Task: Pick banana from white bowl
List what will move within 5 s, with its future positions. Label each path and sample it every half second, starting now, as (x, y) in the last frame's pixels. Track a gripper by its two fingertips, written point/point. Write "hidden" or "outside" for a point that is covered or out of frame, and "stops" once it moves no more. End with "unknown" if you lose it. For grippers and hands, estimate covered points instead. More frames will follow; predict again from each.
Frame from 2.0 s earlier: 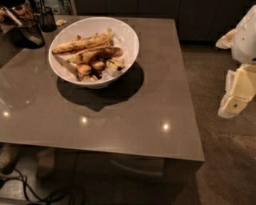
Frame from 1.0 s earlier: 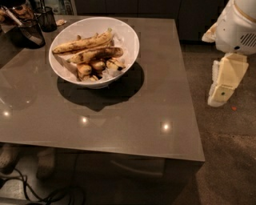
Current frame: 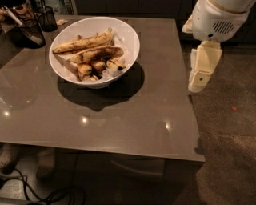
robot gripper: (193, 90)/(184, 30) (169, 80)/(152, 21) (155, 73)/(136, 15) (147, 67)/(129, 10) (137, 60)/(121, 11) (127, 56)/(115, 17) (120, 55)/(111, 28) (117, 57)/(109, 31) (115, 58)/(107, 34) (112, 58)/(105, 37) (110, 58)/(103, 39)

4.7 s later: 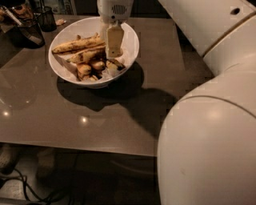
brown-spotted banana: (95, 54) (95, 54) (95, 54) (95, 54) (95, 54) (95, 54) (96, 54) (97, 53) (98, 51) (103, 50) (104, 49)
robot gripper: (111, 58)/(104, 38) (109, 59)/(102, 40) (106, 59)/(100, 41) (107, 60)/(101, 43) (107, 61)/(101, 44) (107, 61)/(101, 45) (106, 59)/(102, 47) (106, 58)/(103, 47) (107, 57)/(104, 46) (108, 56)/(105, 44) (108, 55)/(105, 43)

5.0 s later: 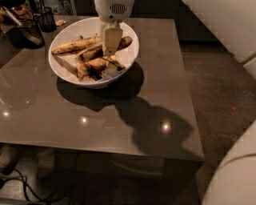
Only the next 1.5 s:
brown-spotted banana: (104, 49) (106, 54) stops
robot gripper: (108, 55)/(105, 43) (111, 61)/(108, 48) stops

